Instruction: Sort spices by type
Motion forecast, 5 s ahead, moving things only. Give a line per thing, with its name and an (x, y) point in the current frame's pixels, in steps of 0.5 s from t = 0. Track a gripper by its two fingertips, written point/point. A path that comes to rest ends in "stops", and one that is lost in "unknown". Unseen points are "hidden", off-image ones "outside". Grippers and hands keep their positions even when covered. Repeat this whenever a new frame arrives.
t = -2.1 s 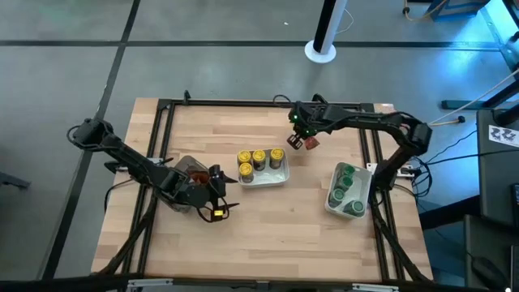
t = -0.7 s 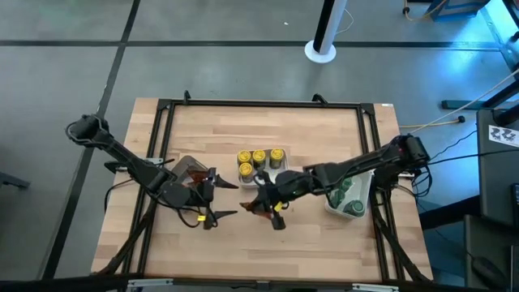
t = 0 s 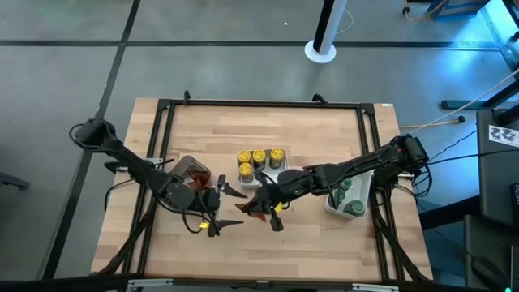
red spice bottle: (253, 212) (248, 211) (240, 209) (232, 205) (220, 199) (201, 185) (191, 186) (190, 185) stops
robot's left gripper: (247, 199)/(243, 222) (248, 200)/(246, 217) (247, 206)/(246, 211) (245, 208)/(245, 208) (221, 196)/(221, 196) (200, 178)/(200, 178) (184, 173)/(184, 174) (181, 170)/(182, 170) (187, 169)/(187, 169) (186, 170)/(187, 170) (181, 165)/(187, 171)
robot's right gripper: (242, 211)/(242, 211) (238, 212)/(237, 211) (236, 211)/(236, 210) (238, 215)/(236, 206) (253, 215)/(250, 202) (258, 217)/(256, 204) (261, 225)/(259, 211) (261, 222)/(260, 207) (260, 217)/(260, 202) stops

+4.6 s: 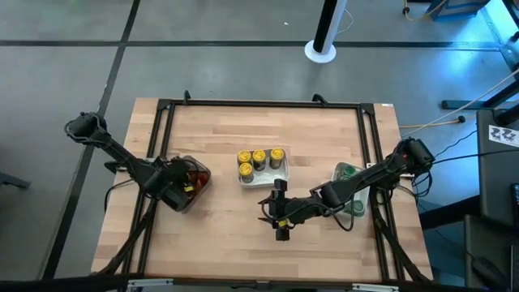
robot's left gripper: (185, 169)/(187, 171) (182, 165)/(188, 171) (213, 184)/(215, 194) (221, 193)/(221, 201) (213, 180)/(214, 185) (203, 170)/(204, 174) (209, 170)/(210, 173) (220, 173)/(220, 173) (218, 172)/(218, 172) (211, 164)/(211, 164) (205, 161)/(205, 162)
robot's right gripper: (259, 218)/(259, 204) (258, 218)/(259, 204) (258, 218)/(258, 204) (258, 218)/(258, 204) (258, 218)/(258, 204) (259, 218)/(259, 204) (257, 219)/(257, 205) (263, 202)/(262, 194) (271, 175)/(271, 175) (297, 163)/(297, 162) (318, 161)/(317, 160)

